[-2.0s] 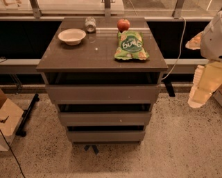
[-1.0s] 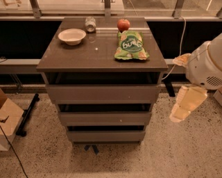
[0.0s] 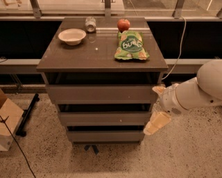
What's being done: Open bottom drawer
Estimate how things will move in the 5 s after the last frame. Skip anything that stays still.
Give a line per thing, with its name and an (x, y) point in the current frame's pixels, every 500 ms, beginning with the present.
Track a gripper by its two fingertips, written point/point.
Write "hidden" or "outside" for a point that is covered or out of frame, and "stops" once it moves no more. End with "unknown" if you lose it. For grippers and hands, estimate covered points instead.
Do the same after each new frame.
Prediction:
robot gripper: (153, 89)/(147, 133) (151, 93)/(143, 136) (149, 98)/(139, 140) (145, 110)/(134, 148) (142, 117)/(131, 153) (141, 123)/(129, 155) (140, 123)/(128, 154) (140, 126)/(128, 154) (140, 129)/(128, 154) (141, 128)/(128, 152) (142, 128)/(129, 150)

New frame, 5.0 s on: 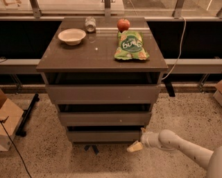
robot gripper: (142, 128)/(129, 150) (140, 128)/(127, 148) (137, 127)/(124, 147) (133, 127)/(121, 145) (131, 128)/(120, 143) (127, 130)/(120, 141) (123, 135)/(121, 140) (123, 135)/(121, 140) (122, 136)/(120, 141) (124, 135)/(118, 145) (128, 135)/(116, 155)

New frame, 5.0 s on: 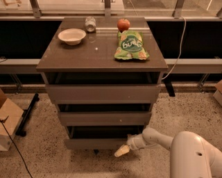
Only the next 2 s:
grey bottom drawer: (105, 138) (105, 139) (105, 141) (105, 144) (105, 148)
robot gripper: (128, 135)/(116, 155) (127, 137)/(116, 156) (127, 140)/(117, 157) (125, 146)/(120, 156) (124, 155)/(121, 164)

